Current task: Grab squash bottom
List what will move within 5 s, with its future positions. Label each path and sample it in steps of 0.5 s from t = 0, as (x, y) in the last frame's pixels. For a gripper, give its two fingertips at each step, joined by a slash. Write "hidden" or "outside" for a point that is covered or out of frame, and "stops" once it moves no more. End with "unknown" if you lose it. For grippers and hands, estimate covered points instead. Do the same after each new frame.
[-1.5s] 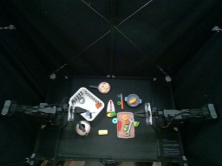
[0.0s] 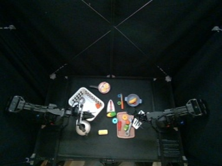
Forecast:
right gripper: (133, 115)/(129, 121) (130, 118)/(126, 125) (128, 122)/(124, 129) (127, 124)/(123, 131) (127, 125)/(123, 132) (127, 125)/(124, 132) (127, 125)/(124, 132) (127, 127)/(125, 131) (128, 126)/(125, 130) (129, 124)/(125, 131) (129, 124)/(124, 131)

